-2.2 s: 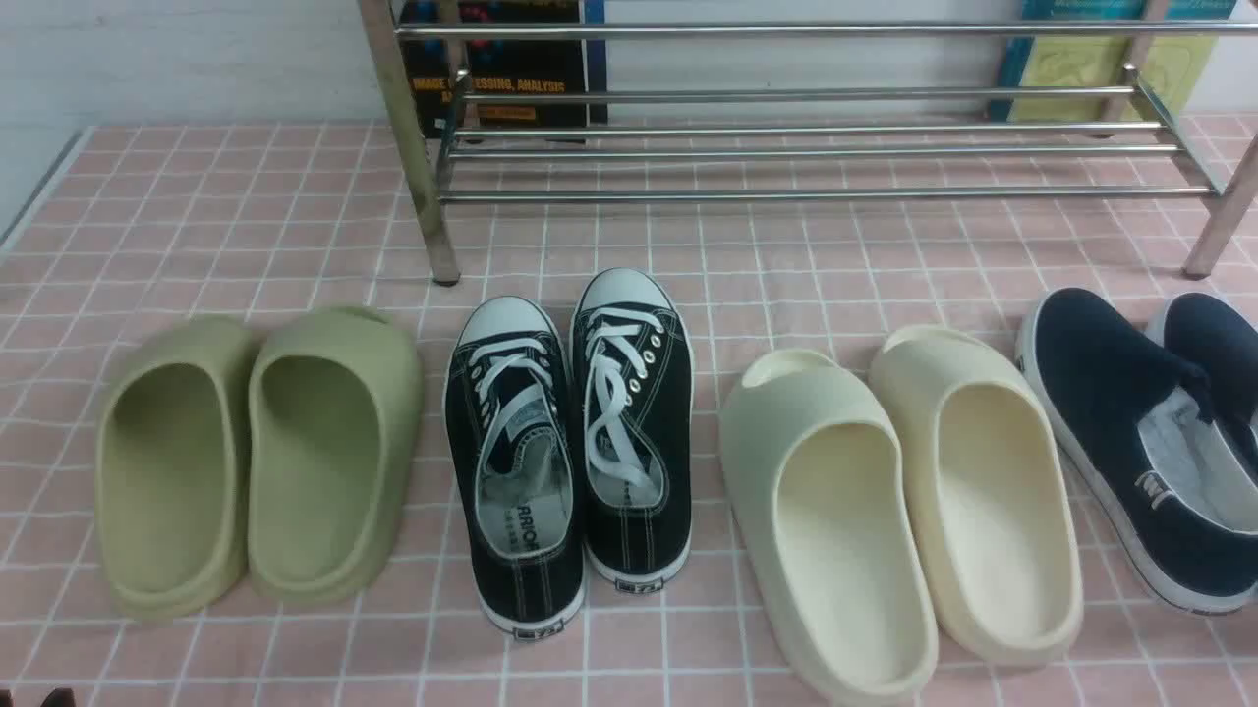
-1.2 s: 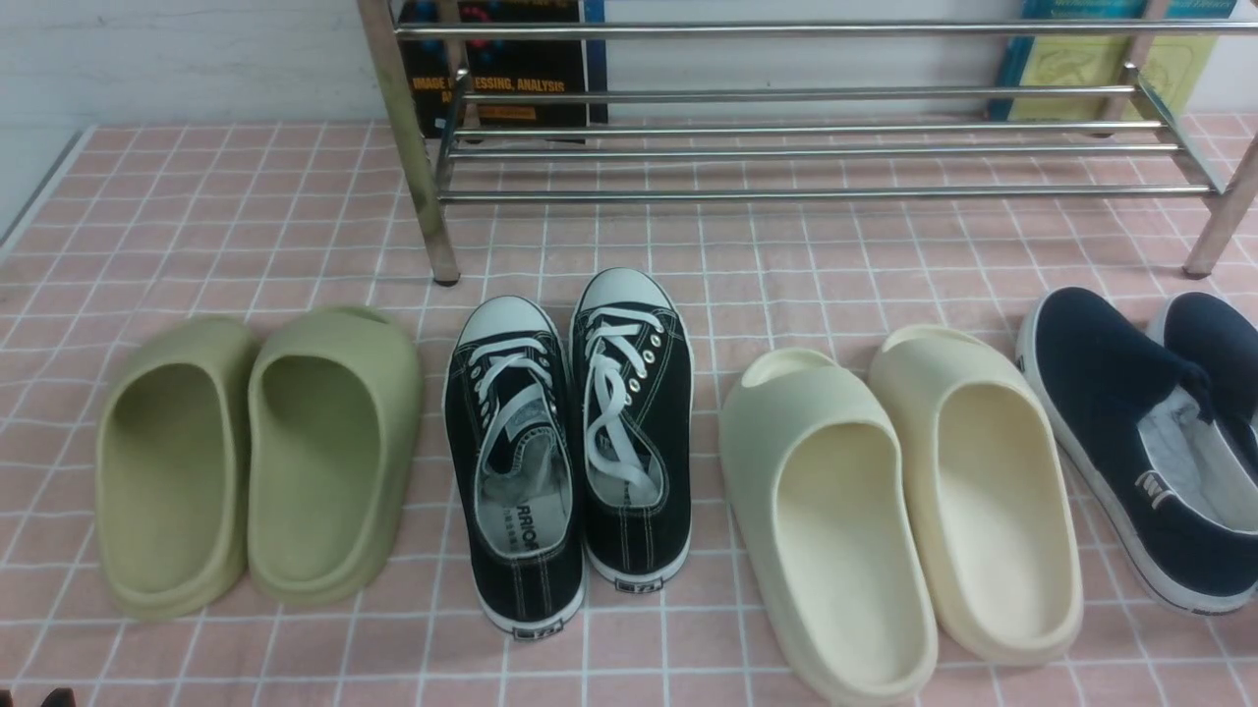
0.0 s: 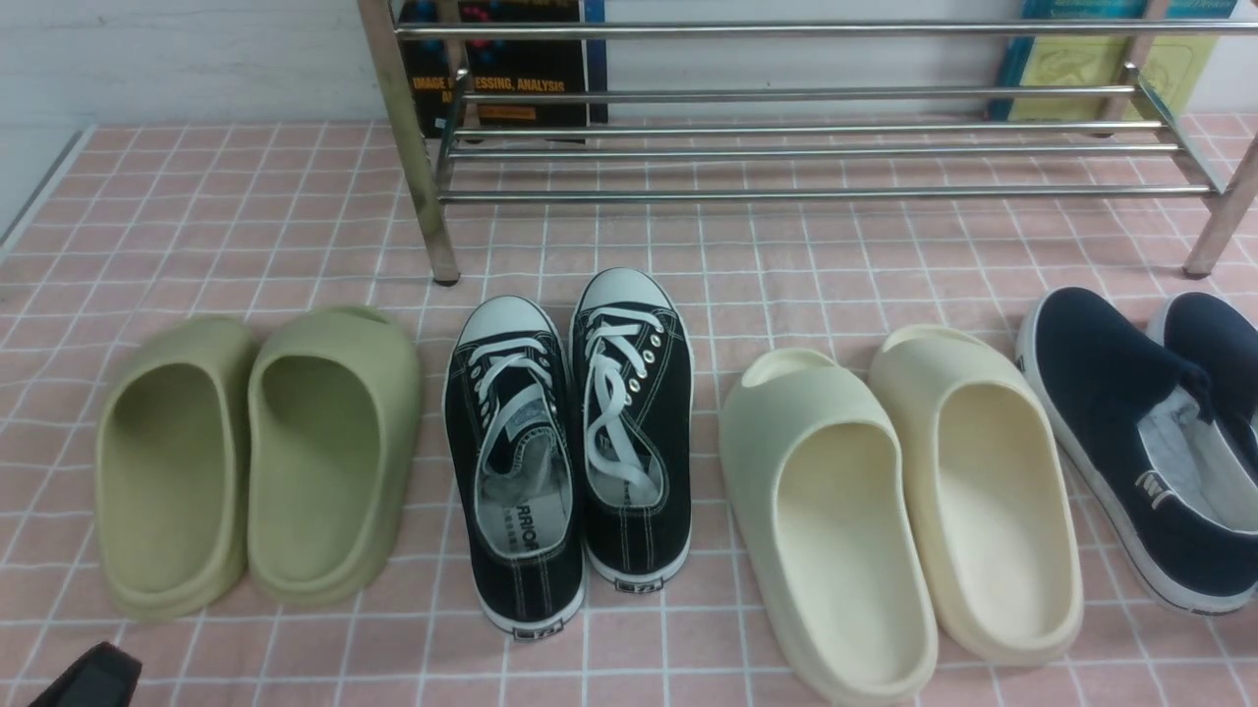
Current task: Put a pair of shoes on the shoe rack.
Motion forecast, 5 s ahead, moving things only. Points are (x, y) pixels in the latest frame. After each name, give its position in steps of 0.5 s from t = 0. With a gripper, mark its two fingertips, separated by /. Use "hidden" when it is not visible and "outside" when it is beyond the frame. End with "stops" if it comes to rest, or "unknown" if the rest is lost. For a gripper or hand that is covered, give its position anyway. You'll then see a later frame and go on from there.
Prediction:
black lace-up sneaker: (515, 467) (515, 467) (515, 467) (515, 467) (517, 463) (525, 425) (516, 313) (507, 200) (510, 145) (528, 152) (527, 153)
robot's left gripper: (76, 687)/(106, 664) (88, 657)/(93, 626) outside (230, 541)/(291, 552) (475, 514)/(562, 516) (525, 439)/(527, 439) (468, 224)/(471, 224) (513, 191)/(516, 191) (517, 127)/(519, 126) (486, 148)/(517, 141) (486, 216)/(556, 223)

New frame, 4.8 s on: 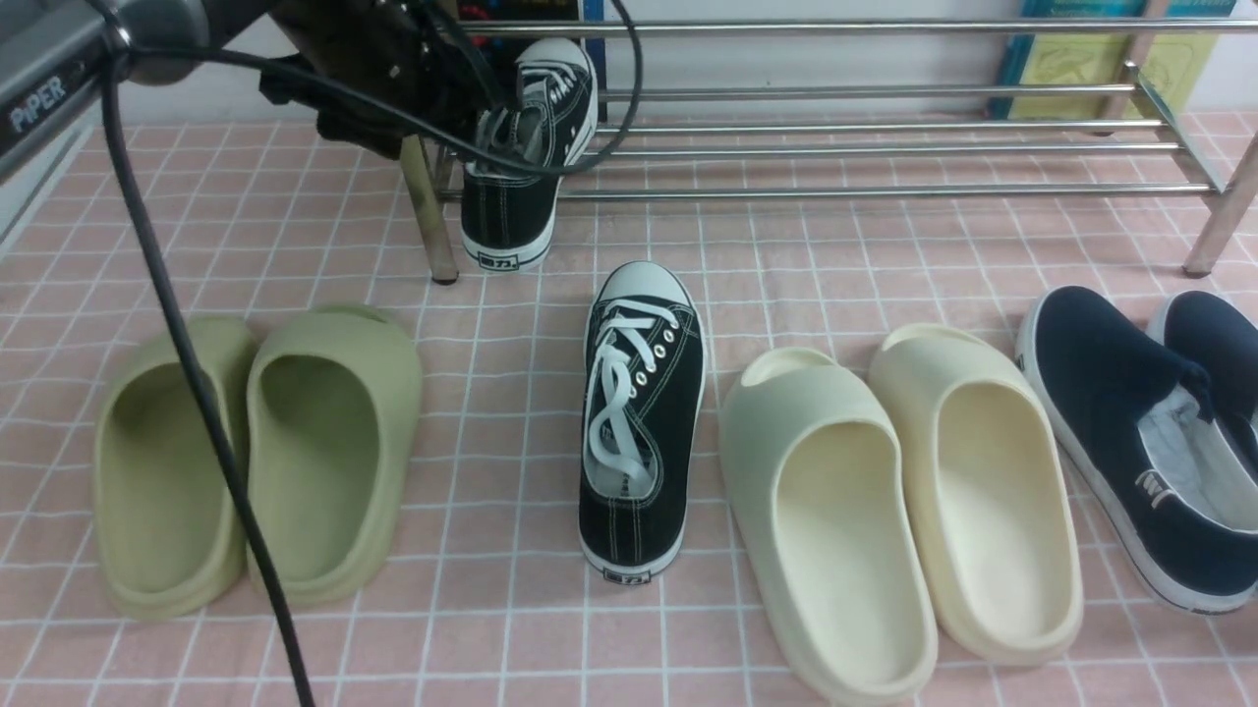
black lace-up sneaker: (641, 422) (641, 422) (640, 421) (642, 356) (647, 249) (649, 151) (629, 139) (629, 145) (630, 148) (635, 157) (637, 159)
robot's left gripper: (446, 142)/(511, 141) (536, 424)/(606, 432) (612, 468)/(642, 471) (594, 300)/(597, 300) (624, 187)/(626, 187) (637, 115)/(640, 114) (626, 96)/(630, 94) (597, 132)/(649, 117) (580, 160)/(631, 152) (626, 160)/(656, 154) (563, 42)/(615, 35)

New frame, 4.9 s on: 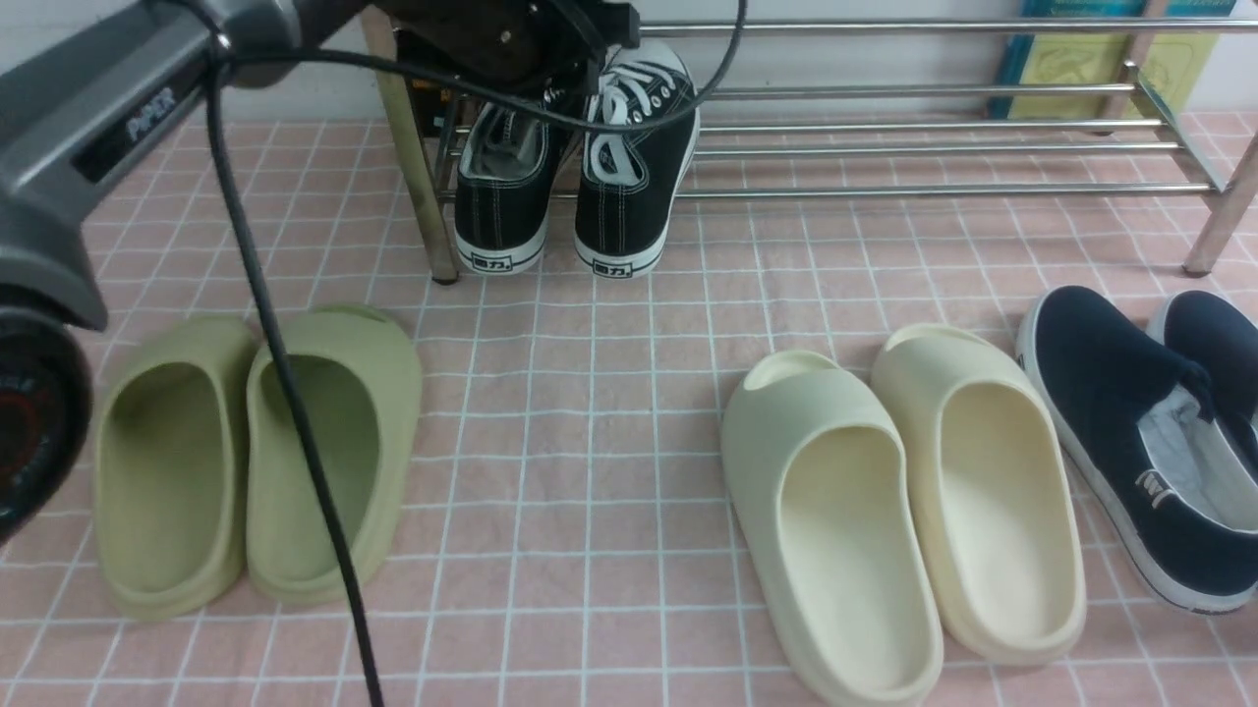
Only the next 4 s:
robot's left gripper: (586, 73)/(636, 66) outside outside outside outside (52, 700)/(55, 700) outside stops

